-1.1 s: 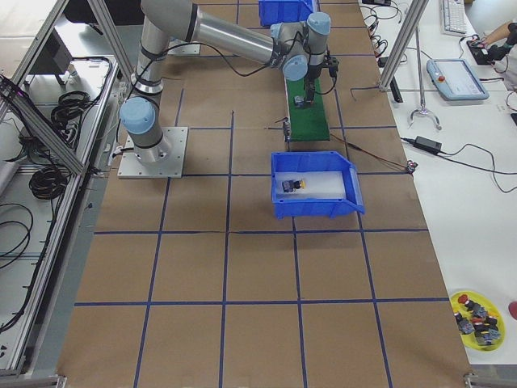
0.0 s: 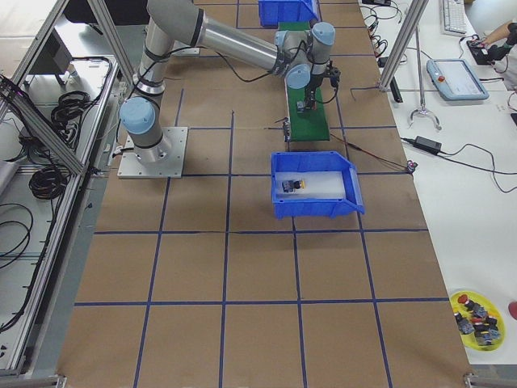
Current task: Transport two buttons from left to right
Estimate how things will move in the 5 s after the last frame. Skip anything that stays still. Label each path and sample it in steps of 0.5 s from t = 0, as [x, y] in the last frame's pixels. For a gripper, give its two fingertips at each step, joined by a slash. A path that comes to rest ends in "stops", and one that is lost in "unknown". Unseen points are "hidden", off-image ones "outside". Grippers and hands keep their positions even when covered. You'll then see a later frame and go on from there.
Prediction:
red-capped push button: [305, 106] [321, 131] [338, 156] [332, 175] [328, 183] [325, 185] stops
robot's right gripper: [306, 104]/[307, 111] [329, 106]/[330, 114] [339, 152]/[342, 161] [333, 175]/[336, 184] [325, 182]/[327, 191] [323, 181]/[325, 192] [326, 170]/[331, 190] [330, 135]/[335, 155] [314, 75]/[320, 91] [288, 53]/[291, 67] [272, 52]/[275, 67]

